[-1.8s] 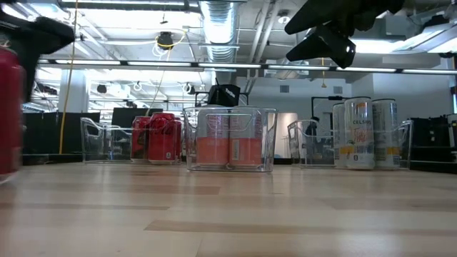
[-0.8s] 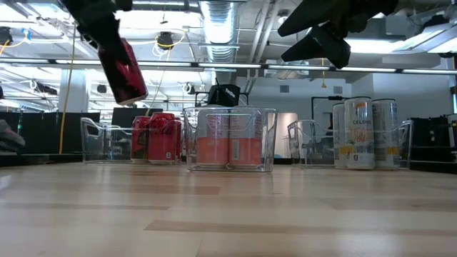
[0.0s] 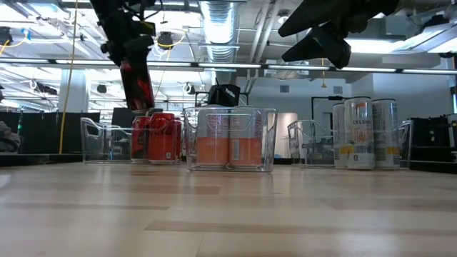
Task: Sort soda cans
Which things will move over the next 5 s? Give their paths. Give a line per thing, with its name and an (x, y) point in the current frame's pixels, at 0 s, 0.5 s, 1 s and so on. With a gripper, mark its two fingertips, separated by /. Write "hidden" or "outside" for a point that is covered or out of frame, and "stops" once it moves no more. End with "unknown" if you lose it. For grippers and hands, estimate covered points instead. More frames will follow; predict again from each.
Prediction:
red Coca-Cola can: (136, 85) (137, 95) (137, 106) (139, 121) (141, 138) stops
robot's left gripper: (137, 71)/(148, 73) (142, 79)/(154, 80) (139, 84)/(149, 84) (138, 107)/(148, 109) (138, 100)/(149, 102) (144, 49)/(149, 38) (167, 15)/outside (182, 46)/(185, 32) (219, 75)/(230, 67) (223, 51)/(232, 35) (194, 5)/outside
robot's right gripper: (279, 35)/(284, 60) (279, 36)/(283, 60) (279, 36)/(283, 60) (279, 33)/(283, 58) (279, 32)/(283, 57) (258, 54)/(262, 68) (269, 63)/(275, 72) (306, 27)/(307, 29) (331, 55)/(332, 55) (335, 34)/(335, 34) outside

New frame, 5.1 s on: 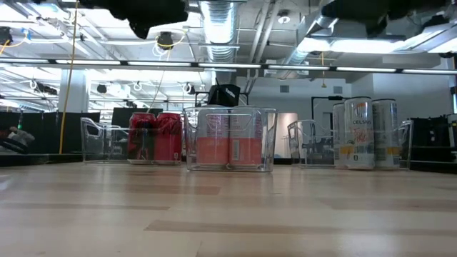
robot's left gripper: (191, 7)/outside (187, 11)/(187, 6) (176, 10)/(175, 5) outside (148, 6)/(148, 4) (133, 20)/(133, 20) (133, 31)/(133, 31) (130, 28)/(130, 28) (120, 32)/(120, 32) (123, 46)/(123, 46) (121, 59)/(121, 59)
robot's right gripper: (323, 10)/(323, 11) (327, 12)/(327, 12) (356, 2)/(356, 2) outside outside outside (362, 35)/(362, 35) (354, 42)/(354, 42) (347, 56)/(347, 56) (352, 52)/(351, 54) (350, 58)/(350, 59)

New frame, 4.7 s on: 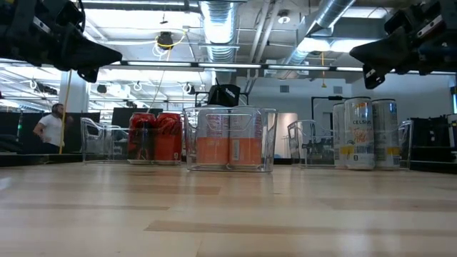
robot's left gripper: (122, 47)/(122, 47) (116, 52)/(116, 52) (117, 56)/(117, 56) (113, 57)/(113, 57) (112, 56)/(112, 56) (109, 48)/(109, 48) (112, 54)/(112, 54) stops
robot's right gripper: (350, 53)/(349, 55) (349, 60)/(348, 61) (355, 58)/(354, 59) (355, 56)/(354, 56) (364, 26)/(364, 27) (372, 33)/(371, 33) (360, 53)/(360, 53) (361, 56)/(359, 59) (361, 60)/(359, 63) (361, 64)/(359, 67) (362, 68)/(359, 71)

